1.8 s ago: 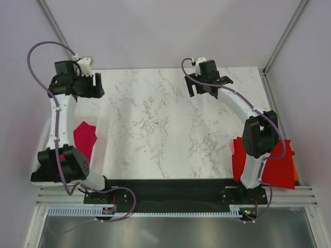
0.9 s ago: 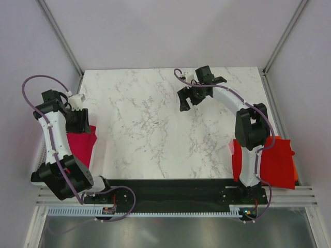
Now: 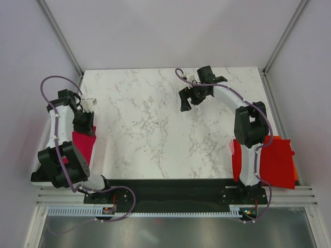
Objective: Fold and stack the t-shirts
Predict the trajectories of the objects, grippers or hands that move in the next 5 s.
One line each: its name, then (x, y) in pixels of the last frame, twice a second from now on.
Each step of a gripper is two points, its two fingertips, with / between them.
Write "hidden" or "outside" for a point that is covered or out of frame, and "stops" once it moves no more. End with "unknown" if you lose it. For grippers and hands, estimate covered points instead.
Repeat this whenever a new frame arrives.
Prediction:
crimson t-shirt: (80, 144) (80, 129) (119, 101) (158, 105) (174, 118) stops
robot's left gripper: (93, 135)/(93, 135) (83, 99)/(83, 99) (102, 54)/(102, 54) (157, 84)/(157, 84) (165, 91)/(168, 93) (133, 80)/(138, 82) (121, 90)/(127, 92) stops
robot's right gripper: (182, 110)/(191, 103) (180, 97)/(189, 88) (180, 83)/(188, 78) (194, 88)/(203, 78) (200, 105)/(205, 92) (188, 129)/(183, 118) (185, 134)/(182, 130) (186, 132)/(185, 129) (185, 126)/(185, 126) (188, 125)/(188, 124) (190, 128)/(190, 127)

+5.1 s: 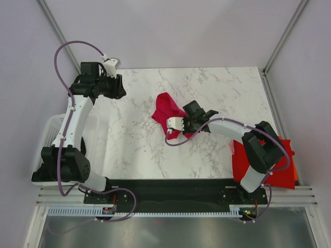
crimson t-shirt: (173, 118) (173, 118) (173, 118) (173, 118) (173, 118) (174, 116) (169, 103) (164, 97) (173, 93) stops
robot's left gripper: (120, 92)/(126, 93) (120, 91)/(126, 93) (119, 88)/(125, 90) (118, 90)/(124, 92) (118, 91)/(124, 93) (120, 91)/(126, 93) (119, 84)/(125, 86) (117, 82)/(123, 84) (124, 92)/(129, 94) (149, 123)/(156, 126) (154, 121)/(158, 122)
robot's right gripper: (190, 128)/(190, 128) (179, 98)/(179, 98) (185, 126)/(185, 120) (194, 133)/(194, 128) (194, 127)/(194, 126) (190, 116)/(190, 116) (171, 70)/(171, 70) (163, 43)/(163, 43) (178, 38)/(178, 38) (178, 54)/(178, 54) (182, 48)/(182, 48)

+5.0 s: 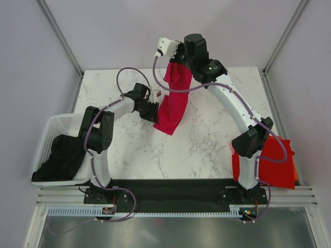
crimson t-shirt: (174, 96) (177, 95) (174, 101) (170, 110) (165, 118) (163, 114) (163, 114) (163, 113) (166, 113) (169, 118) (172, 142)
robot's left gripper: (154, 121)/(158, 122) (154, 124)/(157, 124) (153, 120)/(153, 120) (133, 106)/(133, 106) (136, 88)/(137, 89) (147, 99)/(152, 104) (143, 96)/(147, 100) (141, 96)/(141, 96) (128, 90)/(128, 90) (109, 96)/(109, 96) (131, 108)/(131, 108)
robot's right gripper: (182, 48)/(182, 48) (189, 46)/(189, 46) (193, 52)/(193, 52) (213, 80)/(213, 80) (204, 85)/(204, 85) (201, 86)/(201, 86) (201, 89)/(201, 89) (204, 88)/(204, 88) (213, 75)/(213, 75) (228, 90)/(228, 90) (216, 102)/(216, 102)

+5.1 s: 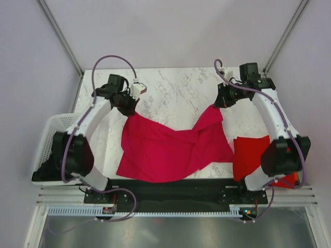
robot's left gripper: (134, 114)/(134, 114) (129, 103)/(132, 105) (138, 120)/(142, 123) (141, 127)/(145, 131) (142, 127)/(147, 131) (144, 128)/(146, 129) (140, 119)/(140, 119) (132, 120)/(132, 120) stops
robot's right gripper: (213, 106)/(213, 106) (206, 96)/(206, 96) (205, 96)/(205, 96) (205, 97)/(205, 97) (204, 97)/(204, 97) (205, 97)/(205, 97) (204, 97)/(204, 97) (215, 101)/(217, 101) (217, 113)/(219, 114) (214, 116)/(216, 117) (213, 116)/(215, 116)

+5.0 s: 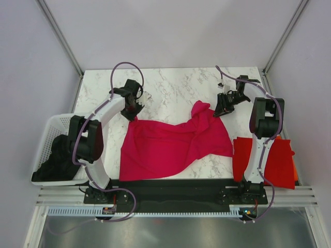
crimson t-shirt: (174, 144) (174, 144) (174, 144) (174, 141) (175, 128) (182, 103) (185, 105) (187, 124) (188, 128) (182, 126) (180, 123)
robot's left gripper: (132, 121)/(132, 121) (132, 122)/(132, 122) (132, 122)/(132, 122) (132, 122)/(132, 122) (112, 87)/(112, 87) (102, 64)/(102, 64) (73, 73)/(73, 73) (26, 69)/(26, 69) (92, 66)/(92, 66) (120, 91)/(120, 91) (121, 85)/(121, 85)
robot's right gripper: (213, 116)/(215, 116) (215, 117)/(216, 117) (214, 118)/(216, 118) (213, 117)/(213, 117) (235, 71)/(235, 71) (256, 38)/(256, 38) (286, 54)/(286, 54) outside (277, 26)/(277, 26) (226, 66)/(226, 66) (228, 59)/(228, 59)

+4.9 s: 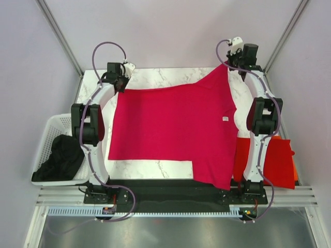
crimson t-shirt: (180, 125) (179, 118) (177, 114) (177, 115) (177, 121) (177, 123) stops
robot's left gripper: (122, 87)/(122, 87) (120, 78)/(120, 78) (119, 73)/(119, 73) (119, 78)/(119, 78) (117, 85)/(117, 85) (118, 93)/(118, 93) (116, 109)/(116, 109) (111, 108)/(115, 110) (113, 99)/(120, 103) (108, 98)/(118, 100) (112, 99)/(122, 101)
robot's right gripper: (227, 63)/(227, 63) (225, 56)/(225, 56) (224, 58)/(224, 58) (225, 60)/(225, 60) (224, 74)/(224, 74) (220, 84)/(220, 84) (219, 98)/(219, 98) (217, 108)/(220, 107) (218, 92)/(221, 91) (223, 89)/(227, 89) (223, 91)/(229, 90)

